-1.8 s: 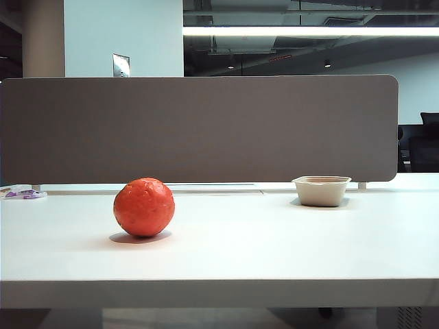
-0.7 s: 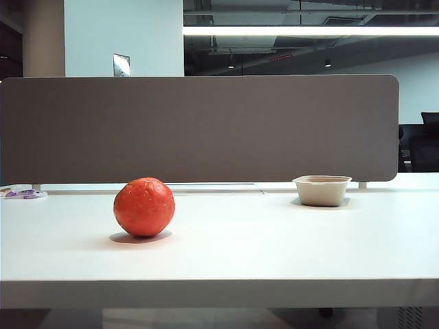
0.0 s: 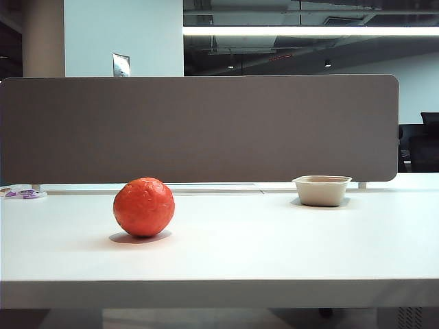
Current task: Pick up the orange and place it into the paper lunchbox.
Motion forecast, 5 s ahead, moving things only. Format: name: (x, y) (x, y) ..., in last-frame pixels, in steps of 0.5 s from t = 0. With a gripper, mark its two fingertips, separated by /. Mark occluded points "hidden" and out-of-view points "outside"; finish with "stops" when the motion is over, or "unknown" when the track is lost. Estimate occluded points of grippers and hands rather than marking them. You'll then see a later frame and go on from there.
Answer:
beige paper lunchbox: (322, 191) (322, 191) (322, 191) (322, 191) (322, 191) (323, 191) (315, 182) (300, 177) (278, 184) (276, 187) (270, 192)
robot's right gripper: outside outside outside (345, 81)/(345, 81) (326, 130)/(362, 145) (332, 170)/(364, 181) (341, 182)/(342, 182) (329, 162)/(331, 162) (302, 173)/(303, 173) (292, 167)/(293, 167) (298, 176)/(299, 176)

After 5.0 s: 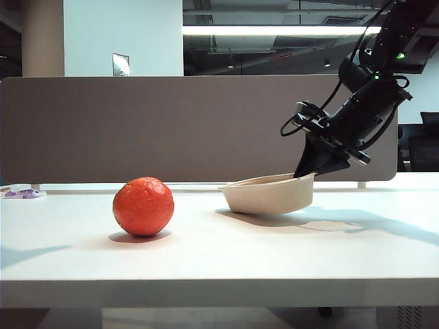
orange: (144, 207) (144, 207) (144, 207) (144, 207) (144, 207) (144, 207) (144, 207) (144, 207) (149, 208) (158, 208) (160, 207)
beige paper lunchbox: (268, 193) (250, 191) (251, 198) (254, 204) stops
robot's left gripper: outside outside outside outside outside (81, 18)/(81, 18) (87, 71)/(122, 63) (137, 153)/(182, 153) (140, 187)/(184, 190) (139, 198)/(184, 202) (143, 197)/(181, 200)
robot's right gripper: (296, 177)/(297, 178) (275, 175)/(276, 176) (268, 163)/(283, 172) (287, 103)/(287, 103) (291, 73)/(291, 73) (301, 14)/(302, 14) outside outside stops

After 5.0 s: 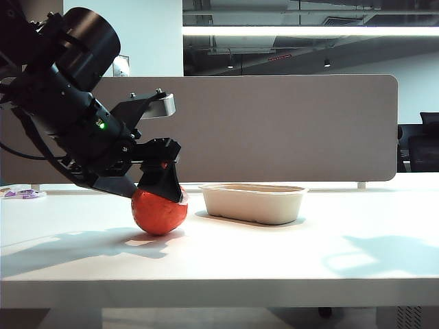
orange: (160, 207) (173, 175) (193, 128) (216, 111) (234, 135) (244, 169) (252, 183) (263, 193) (267, 195) stops
robot's left gripper: (144, 197)/(180, 200) (150, 185)/(184, 187) (175, 123)/(207, 120) (200, 93)/(231, 86) (216, 122)/(245, 116) (229, 163)/(259, 159) (227, 163)/(262, 158) (224, 148)/(251, 145) (110, 43)/(110, 43) (53, 44)/(53, 43) (2, 36)/(3, 35)
robot's right gripper: outside outside outside outside outside outside outside outside (418, 47)/(419, 47) outside outside

